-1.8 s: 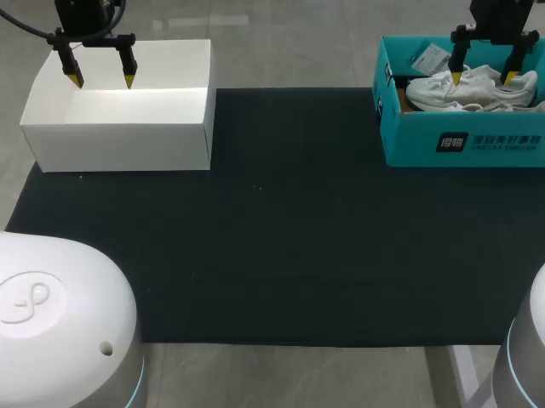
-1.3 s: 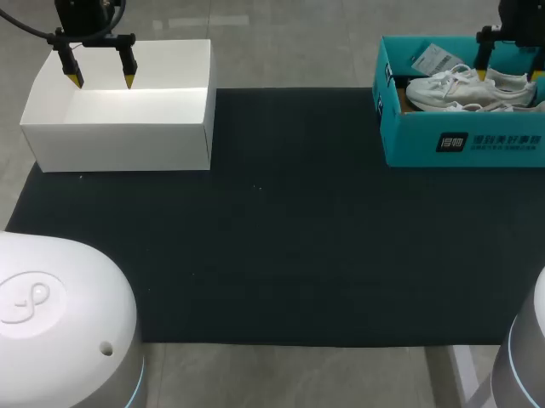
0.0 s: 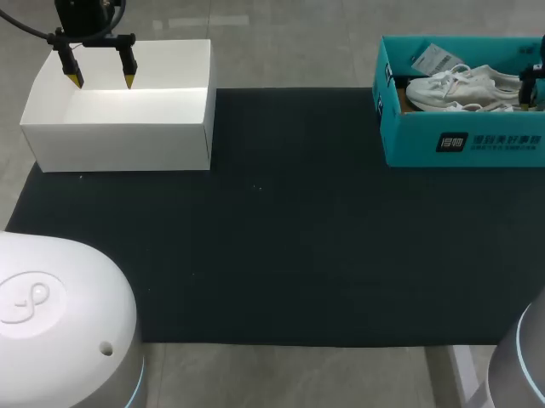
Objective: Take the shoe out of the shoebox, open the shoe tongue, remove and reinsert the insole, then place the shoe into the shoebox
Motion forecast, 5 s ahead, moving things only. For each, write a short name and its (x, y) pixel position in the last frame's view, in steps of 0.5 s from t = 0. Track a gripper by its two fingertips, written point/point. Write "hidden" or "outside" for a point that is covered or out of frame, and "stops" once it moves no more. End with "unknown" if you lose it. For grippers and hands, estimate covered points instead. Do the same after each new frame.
white sneaker: (475, 122) (476, 120) (479, 113) (487, 97) (494, 79) (499, 73) (504, 64) (509, 47) (504, 52) (482, 67) (465, 77)
robot's right gripper: (526, 112)/outside (526, 125)/outside (542, 128)/outside outside outside outside outside outside outside outside outside

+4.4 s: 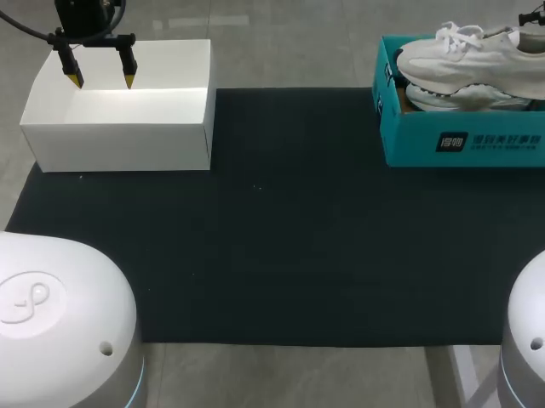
white sneaker: (485, 65) (467, 76) (461, 80) (455, 83) (425, 96) (376, 112) (337, 123) (324, 133) (318, 161) (318, 190) (317, 220)
robot's right gripper: outside outside outside (540, 75)/outside (508, 91)/(515, 90) (463, 108)/(470, 107) (419, 119)/(425, 118) (415, 117)/(421, 116) (396, 161)/(402, 159) (396, 200)/(401, 199) (389, 232)/(394, 230)

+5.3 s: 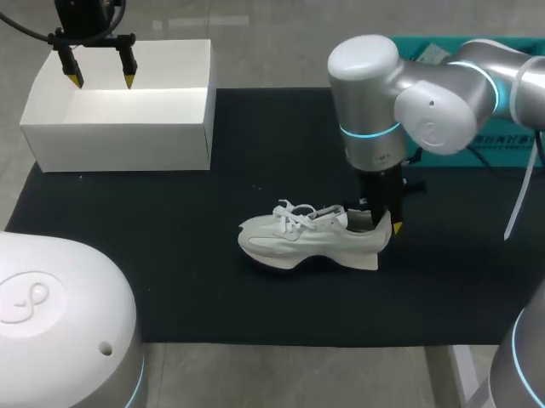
robot's right gripper: (387, 234)/(392, 233) (379, 230)/(403, 224) (367, 214)/(411, 204) (371, 214)/(416, 202) (379, 221)/(396, 216) (386, 221)/(390, 221) (382, 221)/(386, 221) (386, 224)/(390, 224) (389, 228)/(393, 228) (367, 208)/(403, 207) (345, 177)/(388, 163)

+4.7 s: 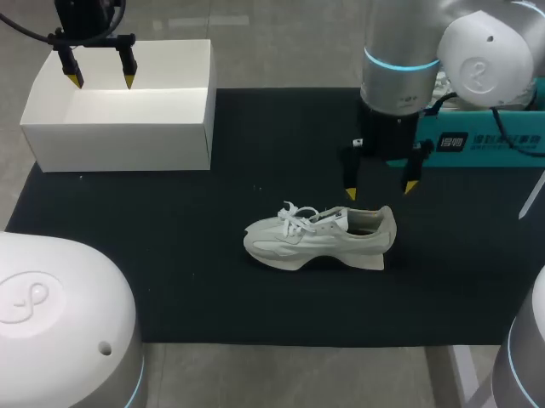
robot's right gripper: (355, 198)/(400, 193) (345, 173)/(385, 154) (356, 182)/(376, 151) (387, 198)/(388, 161) (407, 210)/(404, 172) (414, 212)/(410, 175) (418, 218)/(414, 182) (410, 237)/(408, 202) (392, 252)/(393, 217) (377, 258)/(378, 224) (370, 261)/(371, 228)

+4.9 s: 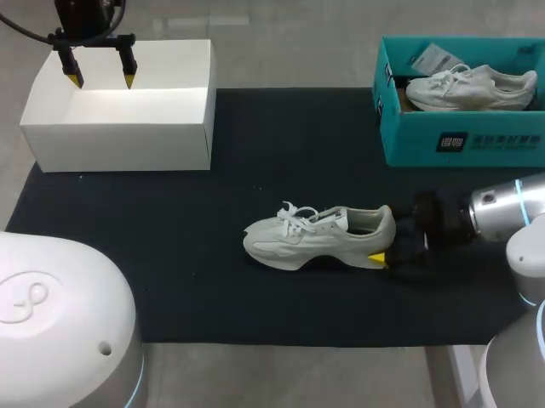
robot's left gripper: (85, 86)/(128, 86) (85, 86)/(128, 86) (85, 86)/(128, 86) (85, 86)/(128, 86) (88, 99)/(133, 96) (133, 123)/(178, 120) (191, 156)/(237, 153) (249, 176)/(295, 177) (288, 189)/(333, 192) (308, 203)/(351, 209) (300, 212)/(342, 219)

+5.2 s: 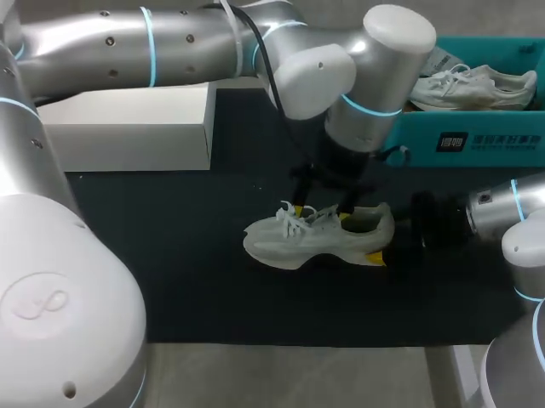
robot's left gripper: (300, 214)/(335, 219) (311, 215)/(315, 216) (297, 209)/(298, 209) (269, 215)/(269, 215) (261, 228)/(262, 228) (264, 220)/(285, 220) (260, 181)/(297, 194) (282, 160)/(306, 188) (309, 161)/(311, 175) (316, 174)/(316, 174) (338, 194)/(338, 194)

